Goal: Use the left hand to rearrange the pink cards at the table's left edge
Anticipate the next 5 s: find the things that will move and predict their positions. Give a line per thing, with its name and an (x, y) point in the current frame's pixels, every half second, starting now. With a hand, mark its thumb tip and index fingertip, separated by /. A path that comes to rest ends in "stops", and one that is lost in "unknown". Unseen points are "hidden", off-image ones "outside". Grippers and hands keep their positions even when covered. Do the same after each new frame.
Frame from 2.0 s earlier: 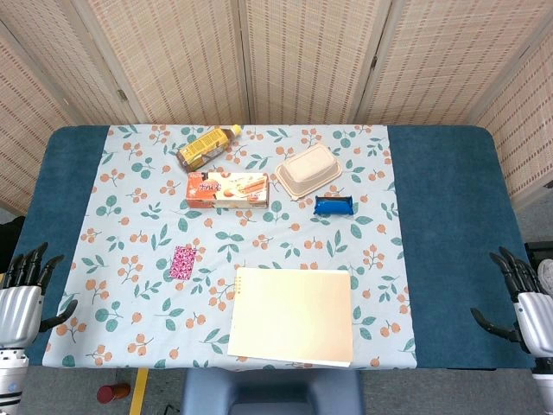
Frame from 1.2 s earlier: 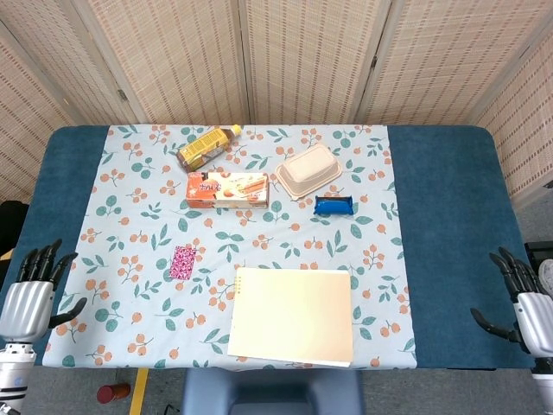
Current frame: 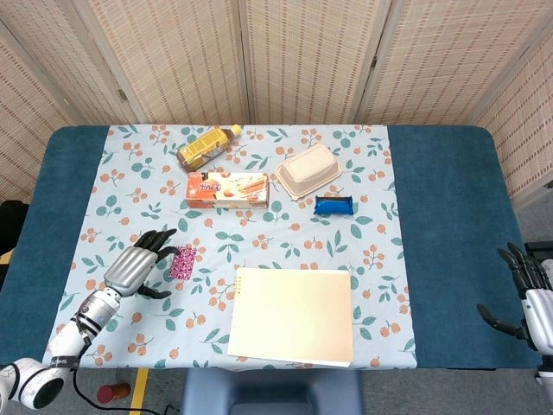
pink patterned card: (182, 263) (182, 263) (182, 263) (180, 263) (175, 263) (174, 263) (174, 263) (171, 262) (158, 262) (135, 264) (130, 266)
pink patterned card: hidden hidden hidden hidden (182, 263) (182, 263) (182, 263) (179, 263) (162, 262) (139, 263) (136, 263)
pink patterned card: hidden hidden hidden hidden hidden hidden hidden (181, 262) (170, 262) stops
left robot hand: (170, 293)/(180, 253) (196, 288)/(191, 259) (197, 289)/(192, 261) (189, 289)/(182, 262) (170, 286)/(162, 261) (185, 287)/(178, 258) (196, 289)/(190, 261) (194, 290)/(188, 262) (180, 284)/(170, 258) (162, 282)/(151, 258) (156, 286)/(144, 261)

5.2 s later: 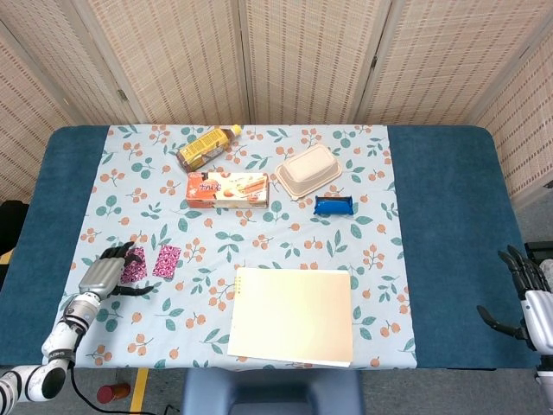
pink patterned card: (129, 266) (120, 267) (118, 268) (113, 269) (104, 271) stops
left robot hand: (153, 287)/(141, 262) (137, 287)/(124, 262) (134, 286)/(119, 261) (134, 288)/(121, 264) (129, 286)/(114, 260) (129, 286)/(125, 247) (145, 285)/(148, 242) (161, 283)/(168, 241) stops
right robot hand: (478, 306)/(498, 252) (476, 306)/(496, 252) (477, 306)/(497, 252) (478, 306)/(498, 252) (479, 306)/(499, 252) (481, 305)/(501, 251) (483, 306)/(504, 251) (484, 306)/(506, 252) stops

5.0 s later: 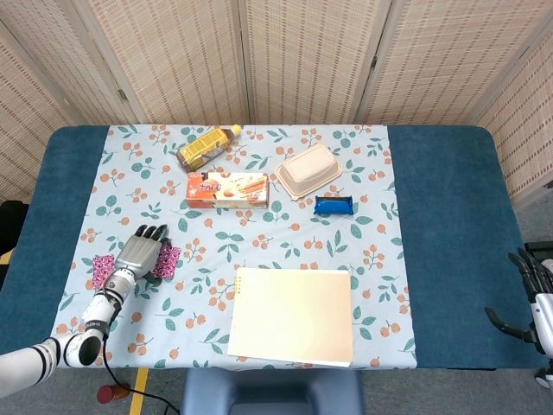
pink patterned card: (167, 261) (167, 262) (134, 261) (105, 270) (104, 271) (103, 271) (103, 271) hidden hidden hidden hidden
left robot hand: (160, 281)/(170, 244) (161, 279)/(168, 244) (129, 278)/(130, 244) (105, 287)/(99, 255) (104, 289)/(99, 257) (102, 290)/(97, 255) (118, 284)/(116, 245) (136, 285)/(136, 244) (140, 283)/(141, 244) (139, 283)/(139, 247) (132, 281)/(131, 246)
right robot hand: (486, 309)/(508, 253) (486, 308)/(510, 252) (486, 300)/(508, 246) (484, 298)/(505, 242) (486, 299)/(508, 245) (486, 300)/(508, 245) (488, 301)/(511, 246) (490, 302)/(514, 247) stops

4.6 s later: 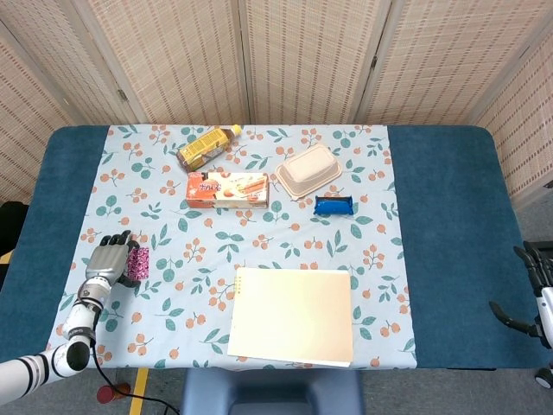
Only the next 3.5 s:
pink patterned card: (138, 264) (130, 262) (111, 267) (102, 270) stops
left robot hand: (139, 283)/(138, 247) (130, 281)/(129, 246) (111, 285)/(109, 250) (102, 289)/(100, 253) (104, 290)/(102, 254) (105, 290)/(102, 246) (94, 288)/(83, 243) (86, 286)/(68, 239)
right robot hand: (490, 302)/(514, 247) (491, 302)/(515, 247) (489, 302)/(513, 247) (488, 302)/(512, 248) (487, 303)/(512, 247) (489, 302)/(513, 247) (484, 304)/(504, 249) (480, 305)/(497, 250)

